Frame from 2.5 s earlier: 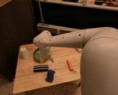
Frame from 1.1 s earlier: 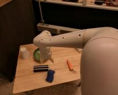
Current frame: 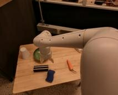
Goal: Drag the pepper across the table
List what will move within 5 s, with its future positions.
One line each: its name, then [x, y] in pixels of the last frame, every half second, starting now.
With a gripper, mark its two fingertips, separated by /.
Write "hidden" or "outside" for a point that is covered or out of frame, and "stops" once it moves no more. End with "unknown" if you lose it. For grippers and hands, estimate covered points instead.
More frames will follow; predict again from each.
robot's right gripper: [41, 62]/[53, 61] [46, 61]/[57, 60] [52, 62]/[63, 60] [53, 62]/[64, 60] [63, 60]/[74, 58] [68, 59]/[78, 58] [68, 61]/[78, 59] [67, 64]/[76, 62] [66, 66]/[75, 64] [66, 65]/[75, 63] [68, 64]/[72, 64]

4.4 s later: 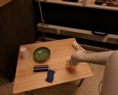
orange pepper: [70, 66] [70, 66] [70, 66] [69, 65] [69, 63] [68, 61] [67, 58] [66, 56] [65, 55] [64, 54] [64, 54]
robot's right gripper: [66, 65]/[75, 64] [68, 65]/[72, 64] [69, 64]/[71, 64] [68, 63]/[70, 62] [68, 62]/[69, 61] [67, 61]/[69, 60] [66, 56]/[68, 55] [64, 55]/[68, 54] [63, 54]/[67, 53] [62, 53]/[66, 52] [62, 53]/[66, 52]

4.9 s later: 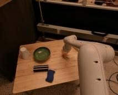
orange pepper: [64, 54] [64, 54] [64, 54] [65, 52] [67, 50] [67, 53] [67, 59] [68, 62] [69, 65] [70, 68] [70, 69]
robot's right gripper: [62, 53]/[66, 52] [62, 53]/[66, 52] [62, 53]/[66, 53] [62, 53]/[66, 52] [64, 49]/[68, 49] [65, 54]/[69, 53] [65, 59]/[69, 58] [67, 61]/[71, 60] [67, 65]/[71, 64] [67, 67]/[71, 66] [69, 70]/[73, 69]

